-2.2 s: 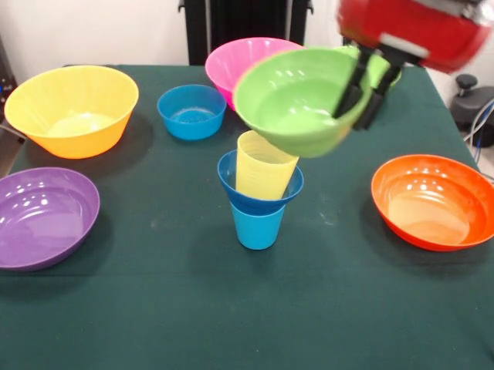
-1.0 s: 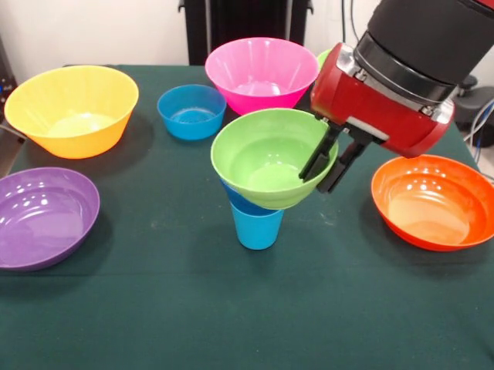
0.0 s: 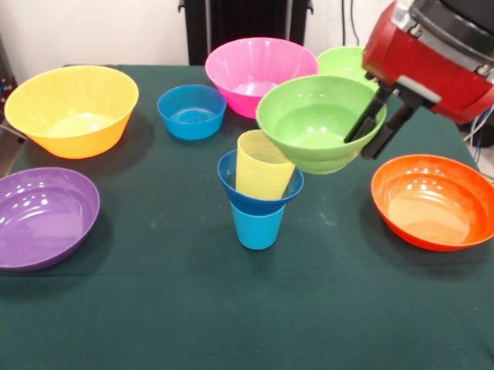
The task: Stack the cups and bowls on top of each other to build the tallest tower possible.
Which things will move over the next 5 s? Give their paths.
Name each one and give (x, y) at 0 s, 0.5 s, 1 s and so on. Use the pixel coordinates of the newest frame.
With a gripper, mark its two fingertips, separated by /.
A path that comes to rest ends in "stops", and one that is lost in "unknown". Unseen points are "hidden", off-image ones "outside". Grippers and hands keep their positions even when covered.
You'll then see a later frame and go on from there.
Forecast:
green ribbed bowl: (321, 123) (318, 91) (277, 73) (258, 76) (252, 78) (259, 79) (253, 76) (252, 79) (254, 95) (253, 109) (260, 111)
gripper: (362, 154)/(362, 154) (358, 123)/(358, 123) (313, 103)/(313, 103) (287, 101)/(287, 101) (289, 107)/(289, 107) (297, 107)/(297, 107) (289, 104)/(289, 104) (288, 106)/(288, 106) (292, 126)/(292, 126) (288, 139)/(288, 139) (294, 140)/(294, 140)

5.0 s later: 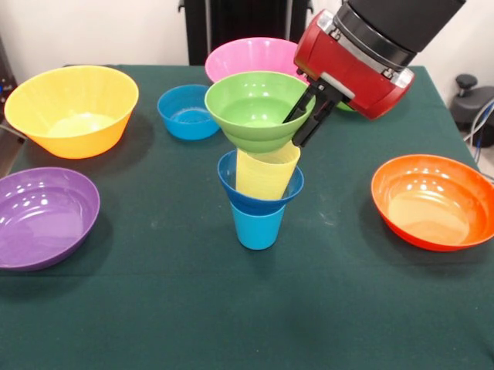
green ribbed bowl: (260, 111) (269, 113) (279, 121) (282, 124) (279, 125) (278, 127) (282, 128) (279, 127) (272, 128) (265, 124) (272, 118)
gripper: (295, 140)/(295, 140) (303, 142)/(303, 142) (313, 151)/(313, 151) (317, 152)/(317, 152) (314, 152)/(314, 152) (313, 155)/(313, 155) (317, 154)/(317, 154) (314, 153)/(314, 153) (305, 153)/(305, 153) (295, 149)/(295, 149) (304, 142)/(304, 142)

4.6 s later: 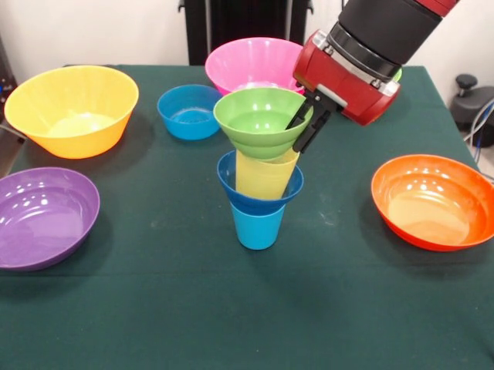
green ribbed bowl: (263, 123) (274, 117) (279, 114) (275, 113) (273, 117) (275, 122) (275, 123) (273, 124) (269, 124) (263, 122) (258, 122)
gripper: (295, 147)/(295, 147) (308, 141)/(308, 141) (316, 137)/(316, 137) (306, 135)/(306, 135) (305, 139)/(305, 139) (309, 144)/(309, 144) (309, 144)/(309, 144) (306, 145)/(306, 145) (302, 145)/(302, 145) (293, 141)/(293, 141) (289, 141)/(289, 141)

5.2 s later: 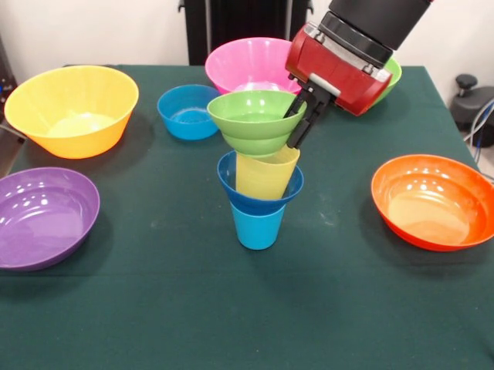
green ribbed bowl: (257, 122) (263, 124) (275, 123) (286, 123) (279, 126) (273, 128) (266, 126) (272, 127) stops
gripper: (289, 143)/(289, 143) (295, 144)/(295, 144) (308, 143)/(308, 143) (319, 143)/(319, 143) (311, 147)/(311, 147) (302, 150)/(302, 150) (297, 149)/(297, 149) (297, 151)/(289, 145) (305, 159)/(277, 139) stops

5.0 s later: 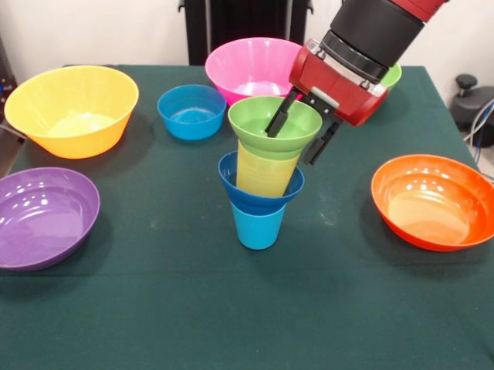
gripper: (305, 159)/(278, 139) (314, 139)/(285, 118) (354, 104)/(319, 81) (402, 59)/(356, 36) outside outside outside outside (135, 4)/outside (166, 30)/(143, 22) (185, 55)/(162, 48)

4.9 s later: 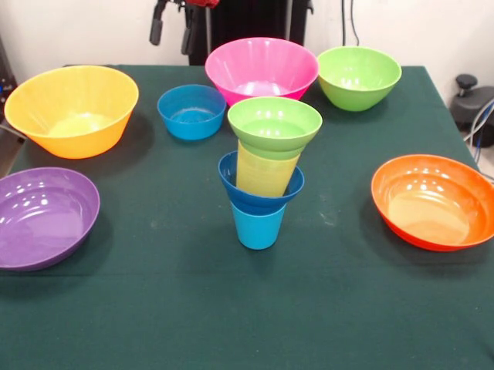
gripper: (182, 51)/(160, 44) (191, 72)/(169, 66) (197, 84)/(177, 78) (197, 86)/(177, 80) (189, 82)/(170, 76) (188, 90)/(169, 85) (187, 101)/(168, 96) (187, 104)/(168, 99) (176, 102)/(176, 102) stops

